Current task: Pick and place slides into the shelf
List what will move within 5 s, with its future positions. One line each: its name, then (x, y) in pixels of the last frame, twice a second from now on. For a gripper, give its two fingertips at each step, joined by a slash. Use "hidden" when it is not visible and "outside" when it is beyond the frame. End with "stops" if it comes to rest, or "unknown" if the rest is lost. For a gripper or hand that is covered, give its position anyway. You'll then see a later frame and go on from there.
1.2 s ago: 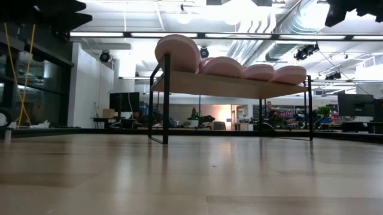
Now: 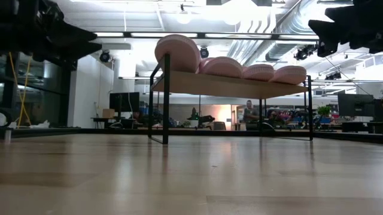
robot's right gripper: (323, 13)/(308, 24) (322, 37)/(307, 46) stops

